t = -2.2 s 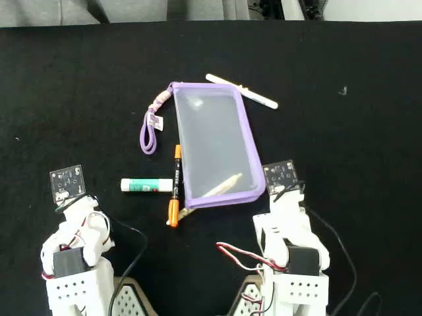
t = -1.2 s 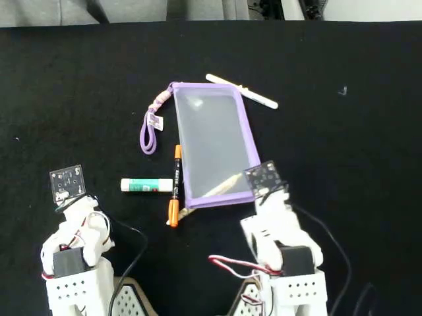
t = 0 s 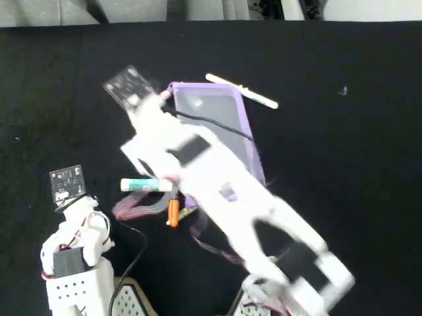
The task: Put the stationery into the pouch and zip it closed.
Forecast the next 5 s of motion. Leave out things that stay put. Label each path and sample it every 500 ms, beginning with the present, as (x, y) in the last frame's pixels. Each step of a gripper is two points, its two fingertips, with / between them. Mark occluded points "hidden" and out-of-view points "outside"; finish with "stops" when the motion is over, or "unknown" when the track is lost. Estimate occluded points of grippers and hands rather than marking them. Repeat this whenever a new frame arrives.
purple mesh zipper pouch: (216, 145) (216, 145) (216, 145) (217, 145) (219, 145) (218, 145) (211, 142) (202, 141) (203, 147) stops
left gripper: (80, 212)/(87, 211) (80, 212)/(87, 211) (80, 212)/(87, 211) (80, 212)/(87, 211) (80, 212)/(87, 211) (80, 212)/(87, 211) (80, 212)/(87, 211) (80, 210)/(88, 209) (87, 183)/(106, 181) (145, 148)/(177, 154) (154, 127)/(184, 137)
right gripper: (131, 99)/(153, 82) (135, 107)/(156, 97) (148, 110)/(167, 102) (154, 109)/(167, 103) (156, 108)/(164, 104) (147, 100)/(154, 97) (123, 77)/(131, 73) (116, 53)/(123, 49) (123, 45)/(130, 41) stops

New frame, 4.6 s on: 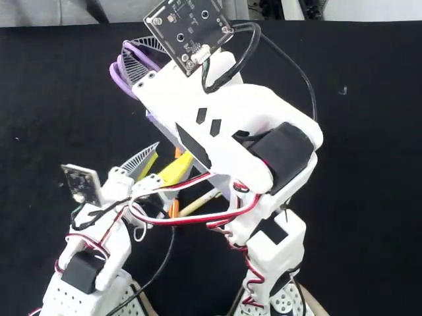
purple mesh zipper pouch: (202, 146) (201, 146) (195, 153) (189, 160) (181, 155) (171, 141) (155, 125) (118, 110) (113, 109) stops
pale yellow pen: (204, 199) (204, 199) (200, 195) (196, 193) (191, 190) (188, 188) stops
left gripper: (159, 142)/(192, 150) (152, 124)/(181, 134) (152, 121)/(177, 132) (155, 123)/(171, 131) (160, 120)/(171, 124) (158, 120)/(169, 123) (142, 121)/(154, 123) (102, 106)/(112, 107) (93, 104)/(102, 103) stops
right gripper: (123, 45)/(130, 41) (122, 46)/(129, 42) (127, 46)/(135, 40) (130, 58)/(138, 52) (173, 40)/(182, 33) outside outside (221, 33)/(259, 18) (162, 126)/(184, 91) (148, 141)/(170, 103) (142, 135)/(163, 99)

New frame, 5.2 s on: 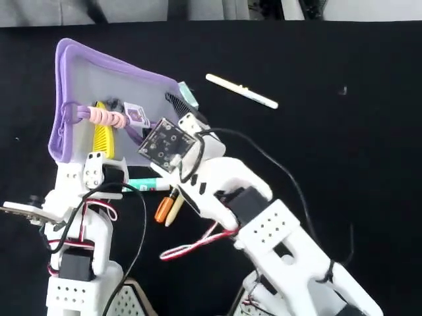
purple mesh zipper pouch: (114, 107) (116, 107) (123, 109) (179, 136) (159, 125) (163, 124) (141, 130) (111, 137) (88, 143) (92, 140) (96, 137)
left gripper: (92, 102)/(100, 101) (92, 102)/(100, 101) (103, 107)/(111, 107) (186, 130)/(189, 135) (171, 120)/(175, 126) (175, 123)/(179, 128) (142, 123)/(148, 127) (101, 123)/(109, 124) (69, 122)/(78, 122) (74, 119)/(83, 119) (80, 117)/(88, 116)
right gripper: (144, 128)/(166, 94) (158, 109)/(165, 103) (233, 22)/(242, 21) (307, 0)/(316, 0) (353, 0)/(363, 0) outside outside outside (181, 107)/(230, 27) (178, 106)/(215, 39) (175, 105)/(200, 51)

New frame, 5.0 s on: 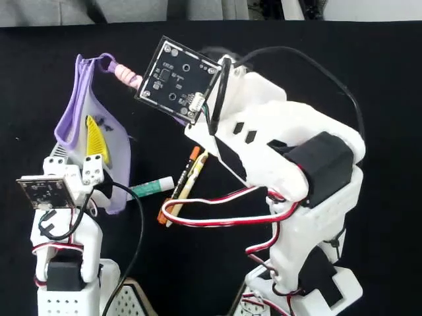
purple mesh zipper pouch: (96, 137) (87, 121) (78, 105) (75, 105) (72, 105) (81, 114) (137, 165) (175, 173) (208, 190) (263, 175) (241, 170)
left gripper: (80, 117)/(88, 116) (66, 109)/(74, 108) (51, 101)/(59, 100) (46, 102)/(54, 101) (40, 103)/(48, 102) (45, 105)/(58, 104) (95, 118)/(130, 121) (141, 149)/(176, 166) (77, 135)/(118, 140) (74, 127)/(111, 126) (95, 117)/(128, 117)
right gripper: (175, 105)/(200, 51) (162, 100)/(181, 60) (149, 95)/(163, 69) (138, 85)/(149, 67) (128, 75)/(135, 65) (138, 59)/(145, 53) (221, 10)/(230, 6) (284, 7)/(295, 5) (317, 4)/(328, 2) (320, 2)/(331, 1) (328, 11)/(337, 8)

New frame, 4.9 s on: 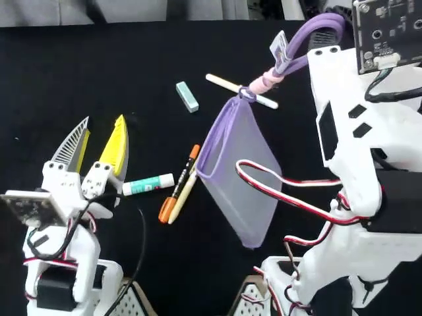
purple mesh zipper pouch: (240, 170) (245, 169) (245, 169) (245, 170) (245, 170) (245, 170) (245, 170) (245, 172) (245, 171) (251, 170) (259, 171)
green and white glue stick: (148, 184) (148, 184) hidden hidden hidden hidden (141, 93) (193, 132) (220, 152) (214, 148) (213, 147)
left gripper: (89, 117)/(122, 115) (119, 120)/(150, 122) (131, 139)/(153, 144) (144, 158)/(157, 166) (157, 178)/(161, 188) (139, 123)/(150, 127) (135, 86)/(152, 86) (185, 122)/(207, 129) (211, 139)/(236, 151) (200, 133)/(227, 142) (195, 131)/(223, 140)
right gripper: (327, 10)/(336, 7) (333, 17)/(342, 14) (333, 18)/(342, 15) (333, 18)/(342, 15) (333, 18)/(342, 16) (333, 18)/(342, 16) (333, 18)/(342, 16) (333, 18)/(342, 16) (332, 20)/(341, 17) (335, 26)/(344, 24) (342, 32)/(351, 30)

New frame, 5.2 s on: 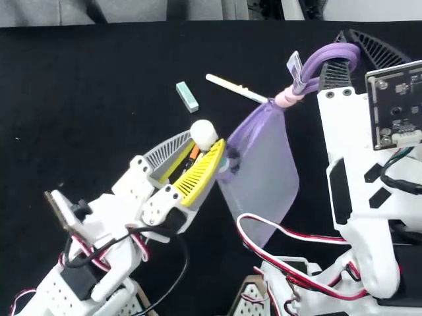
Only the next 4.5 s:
purple mesh zipper pouch: (258, 171) (260, 172) (260, 171) (258, 171) (257, 172) (259, 172) (258, 172) (258, 171) (277, 183) (306, 200)
green and white glue stick: (214, 147) (214, 143) (234, 149) (252, 183) (270, 217) (271, 217) (272, 217) (272, 217) (277, 220) (284, 225)
left gripper: (196, 130)/(224, 140) (193, 126)/(224, 135) (228, 134)/(252, 144) (224, 142)/(254, 159) (220, 150)/(255, 173) (133, 86)/(167, 69) (177, 66)/(206, 53) (169, 64)/(198, 56) (155, 61)/(182, 55) (145, 58)/(170, 51)
right gripper: (342, 32)/(351, 30) (342, 32)/(351, 30) (336, 34)/(345, 32) (336, 34)/(345, 32) (336, 34)/(345, 32) (336, 34)/(345, 32) (339, 41)/(349, 38) (349, 42)/(359, 39) (370, 50)/(380, 48) (384, 67)/(395, 65)

